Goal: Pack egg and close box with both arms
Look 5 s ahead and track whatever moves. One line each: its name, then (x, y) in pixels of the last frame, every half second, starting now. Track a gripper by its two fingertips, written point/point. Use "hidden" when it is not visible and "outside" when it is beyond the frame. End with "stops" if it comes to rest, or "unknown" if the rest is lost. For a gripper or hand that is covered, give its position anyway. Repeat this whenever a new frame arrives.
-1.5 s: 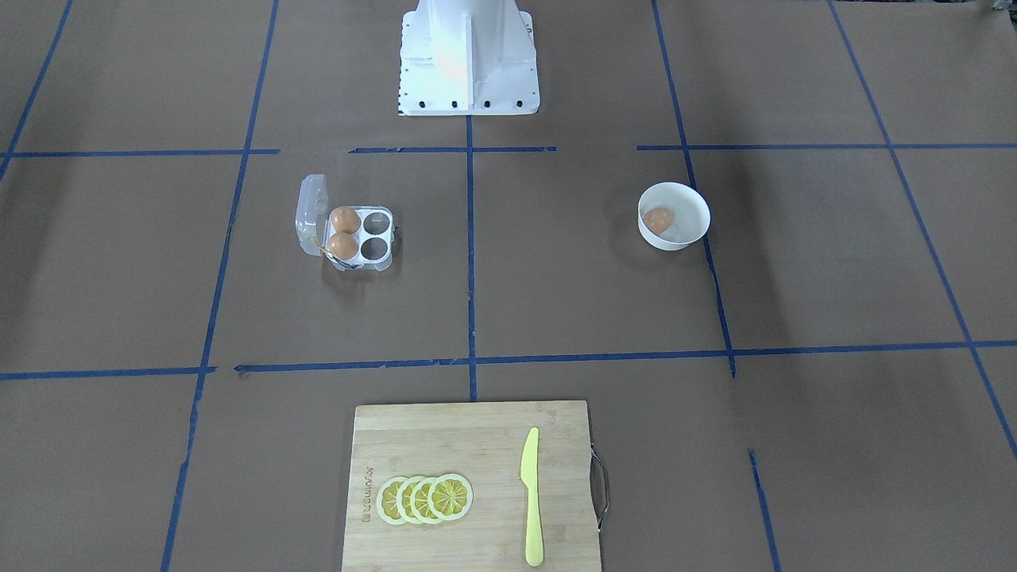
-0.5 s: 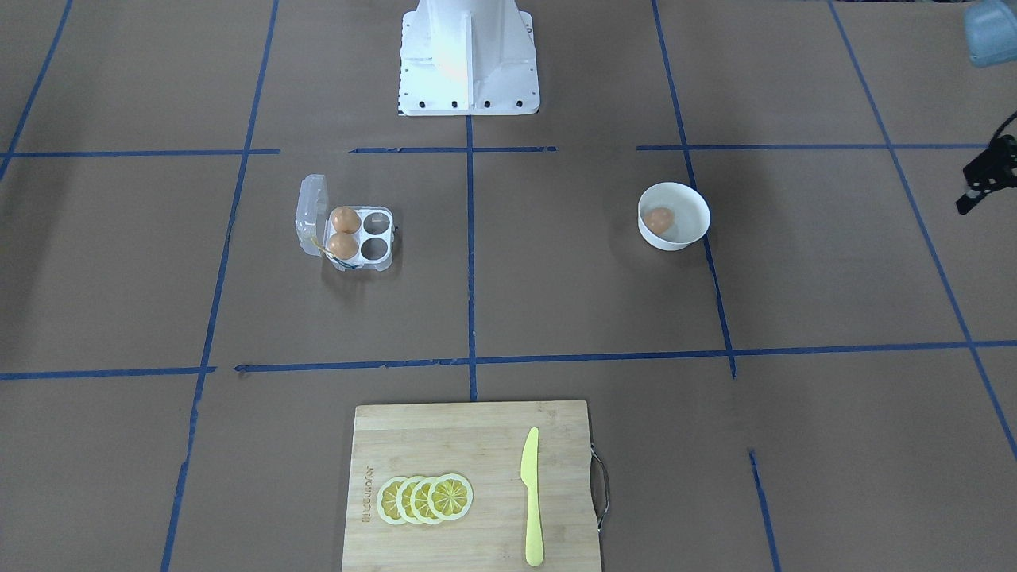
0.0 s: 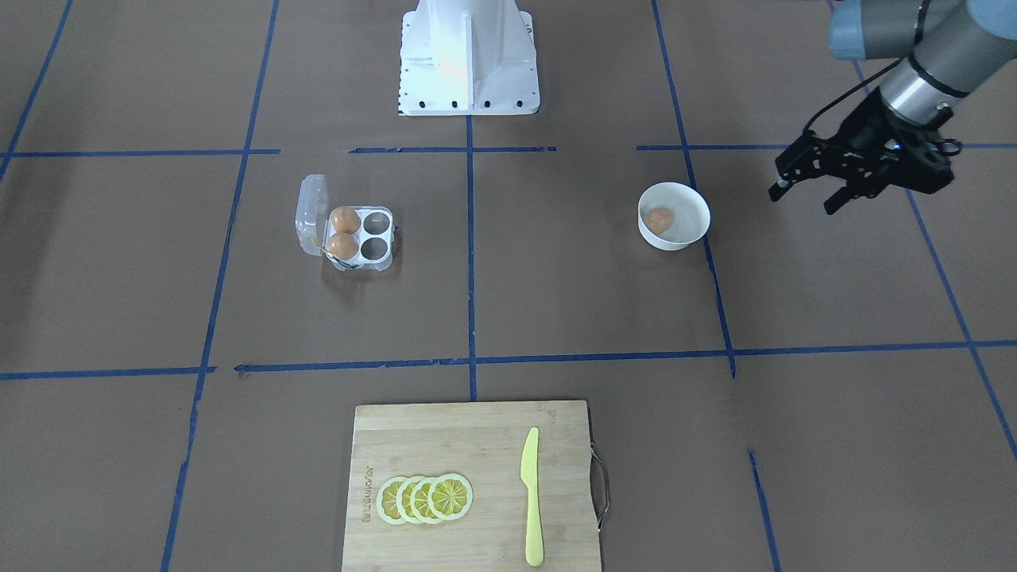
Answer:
brown egg: (659, 219) (659, 219) (659, 219) (659, 219) (659, 219) (659, 219) (660, 220) (660, 220) (662, 220) (673, 210) (615, 210)
robot's left gripper: (827, 212)/(775, 199) (733, 210)/(687, 205) (705, 225)/(662, 221) (693, 220)/(651, 216) (687, 222)/(646, 217) (684, 222)/(645, 218) (680, 219)/(642, 215) (676, 219)/(643, 215) (670, 218)/(647, 216) (680, 211)/(657, 208) (658, 204)/(634, 198)

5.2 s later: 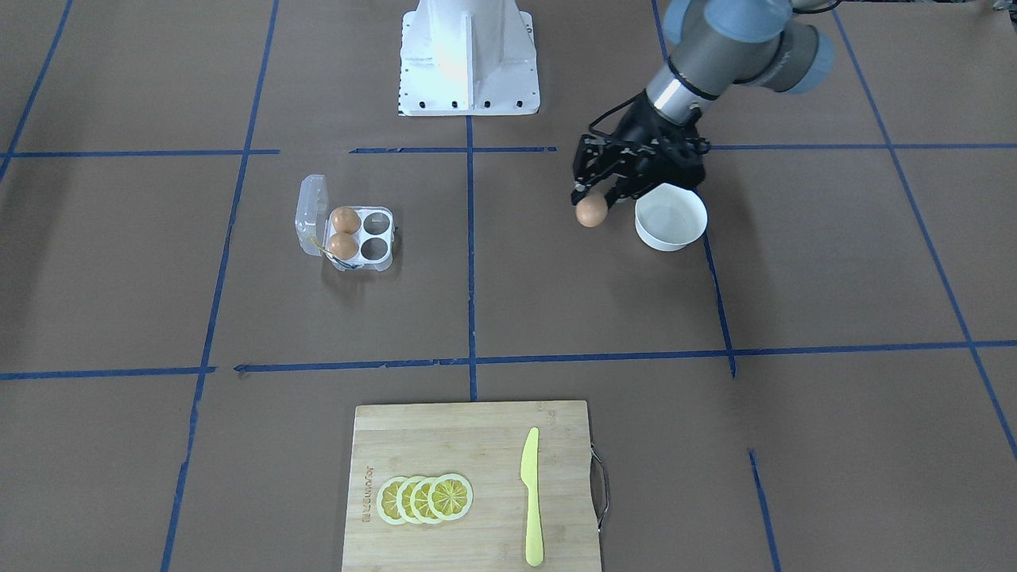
brown egg: (591, 210) (503, 214) (414, 219) (370, 222) stops
robot's left gripper: (599, 209)/(575, 202) (456, 210)/(431, 198) (390, 222)/(365, 210) (385, 221)/(360, 210) (399, 221)/(351, 200) (454, 223)/(401, 205) (553, 226)/(493, 213) (704, 234)/(638, 224) (826, 250)/(753, 238) (879, 262)/(805, 248) (960, 262)/(885, 248)
robot's right gripper: outside outside outside outside outside outside (64, 240)/(20, 244) (172, 223)/(171, 223) (297, 199)/(297, 199) (407, 192)/(407, 192) (425, 196)/(398, 201)

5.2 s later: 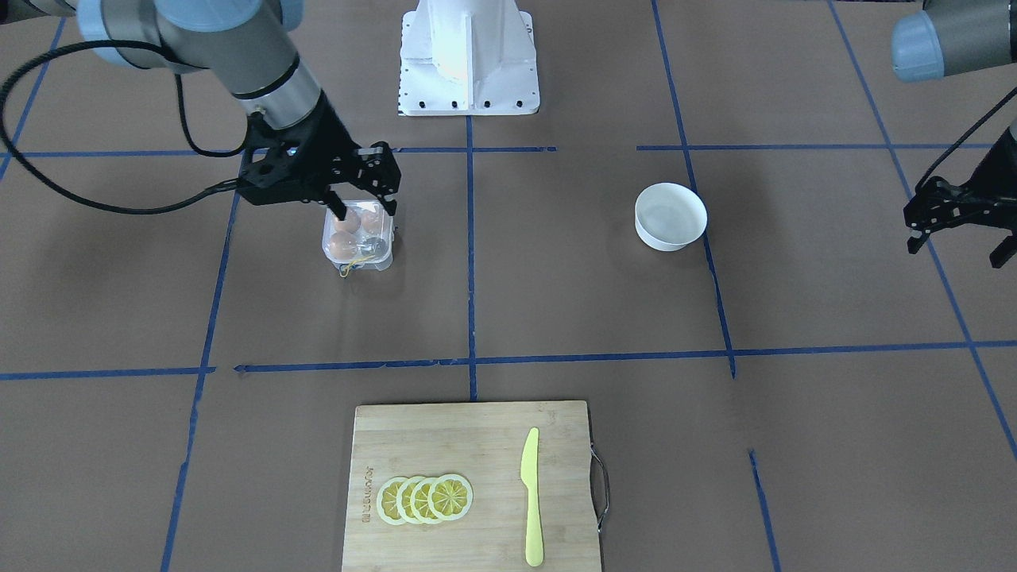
robot's left gripper: (995, 263)/(917, 249) outside/(1015, 247) outside outside stops
robot's right gripper: (387, 212)/(343, 217) (192, 251)/(117, 258) outside outside outside outside outside stops

